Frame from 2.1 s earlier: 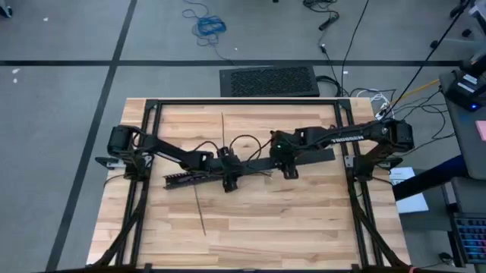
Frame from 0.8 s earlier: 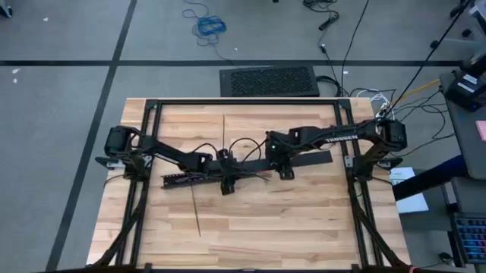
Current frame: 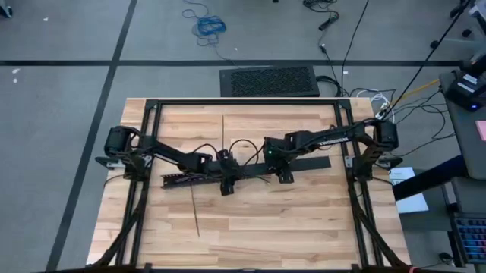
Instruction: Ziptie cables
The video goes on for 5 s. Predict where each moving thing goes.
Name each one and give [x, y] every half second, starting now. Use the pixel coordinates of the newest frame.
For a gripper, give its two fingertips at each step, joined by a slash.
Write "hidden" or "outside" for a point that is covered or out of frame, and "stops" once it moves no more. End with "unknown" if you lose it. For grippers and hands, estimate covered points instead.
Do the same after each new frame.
left gripper: [234, 168]/[235, 181] [234, 168]/[235, 181] [234, 168]/[235, 181] [234, 168]/[235, 181] [234, 168]/[235, 181] [234, 168]/[235, 181] [233, 165]/[235, 183] [229, 165]/[230, 183] [222, 168]/[223, 183] stops
right gripper: [270, 162]/[271, 174] [269, 161]/[270, 175] [263, 159]/[265, 177] [257, 160]/[259, 178] [252, 163]/[255, 178] [250, 165]/[252, 178] [248, 164]/[250, 178] [248, 164]/[249, 177] stops

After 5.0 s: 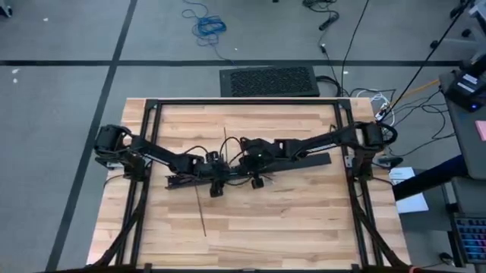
black cable duct cover: [283, 165] [285, 165] [286, 166] [288, 168] [279, 169] [279, 169] [279, 170] [278, 169] [276, 171] [269, 173] [269, 173]
black slotted cable duct: [213, 177] [216, 177] [219, 177] [222, 178] [222, 178] [222, 178] [222, 178] [224, 179] stops
bundle of coloured wires: [220, 177] [222, 177] [226, 177] [229, 178] [229, 178] [229, 178] [229, 178] [231, 179] stops
black zip tie: [200, 207] [202, 207] [206, 208] [208, 208] [207, 209] [207, 209] [207, 209] [210, 210] stops
black zip tie: [226, 149] [229, 149] [232, 149] stops
right gripper: [245, 162]/[247, 178] [250, 159]/[252, 177] [244, 163]/[246, 180] [248, 165]/[250, 179] [241, 166]/[242, 180] [240, 166]/[241, 180] [239, 166]/[241, 180] [239, 166]/[241, 182] [240, 167]/[242, 183] [236, 169]/[237, 183] [235, 169]/[236, 183]

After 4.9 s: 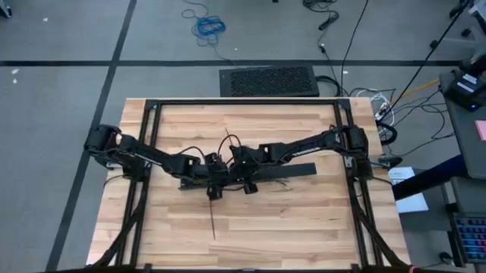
black slotted cable duct: [227, 180] [227, 180] [227, 180] [231, 180] [233, 180] [234, 180] [233, 180] [234, 181] [237, 181] [239, 179] [241, 179]
bundle of coloured wires: [234, 180] [234, 180] [234, 180] [238, 180] [240, 180] [240, 179] [240, 179] [241, 179] [244, 179] [246, 177] [248, 177]
black zip tie: [211, 210] [213, 211] [213, 213] [218, 212] [219, 212] [219, 212] [219, 212] [220, 212] [224, 212] [228, 210] [228, 211]
black zip tie: [233, 151] [235, 150] [234, 150] hidden [238, 151] [234, 152] [236, 152] [240, 151] [245, 149] [248, 147] [250, 148]
left gripper: [222, 170]/[223, 188] [213, 171]/[214, 191] [209, 176]/[211, 190] [213, 176]/[215, 190] [214, 176]/[216, 190] [214, 174]/[216, 190] [212, 173]/[213, 191] [209, 177]/[210, 192] stops
right gripper: [235, 169]/[236, 183] [235, 169]/[236, 183] [235, 170]/[237, 184] [233, 166]/[236, 185] [237, 168]/[239, 185] [230, 171]/[231, 184] [229, 171]/[231, 185] [228, 172]/[231, 186] stops

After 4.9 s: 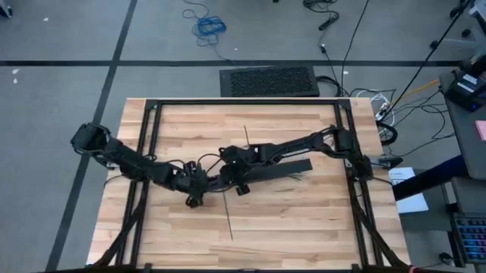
black cable duct cover: [265, 173] [267, 171] [267, 173] [268, 171] [268, 170] [265, 170] [263, 171] [263, 171] [261, 171] [259, 170] [256, 168]
right gripper: [224, 172]/[227, 187] [229, 171]/[232, 184] [225, 171]/[227, 187] [231, 170]/[234, 185] [234, 170]/[237, 183] [231, 170]/[233, 184] [230, 171]/[232, 185] [233, 171]/[236, 185] [232, 171]/[234, 185] [230, 170]/[233, 183] [227, 168]/[230, 182]

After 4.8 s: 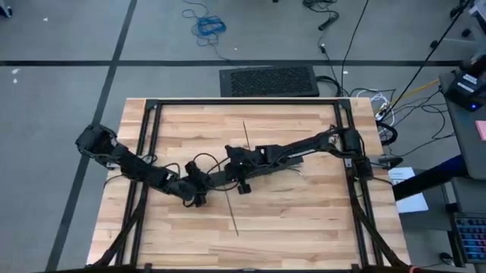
black cable duct cover: [257, 168] [255, 168] [253, 168] [253, 168] [252, 168] [249, 170] stops
left gripper: [208, 170]/[213, 187] [206, 170]/[211, 188] [204, 171]/[210, 188] [202, 171]/[208, 188] [202, 172]/[207, 185] [203, 174]/[207, 185] [203, 174]/[206, 184] [203, 174]/[206, 183] [202, 175]/[204, 182] stops

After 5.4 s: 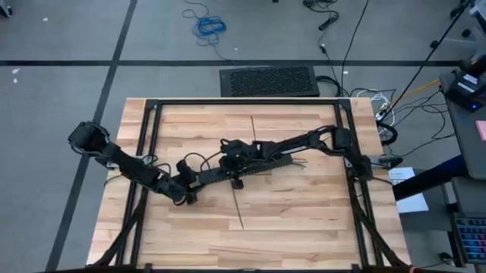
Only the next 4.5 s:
left gripper: [200, 177]/[201, 182] [192, 174]/[197, 188] [185, 146]/[191, 162] [176, 141]/[181, 155] [183, 146]/[188, 159] [184, 148]/[189, 161] stops
right gripper: [219, 166]/[222, 183] [231, 149]/[233, 162] [284, 118]/[282, 132] [313, 129]/[310, 140] [305, 141]/[303, 151] [304, 143]/[302, 153] [302, 146]/[301, 155] stops

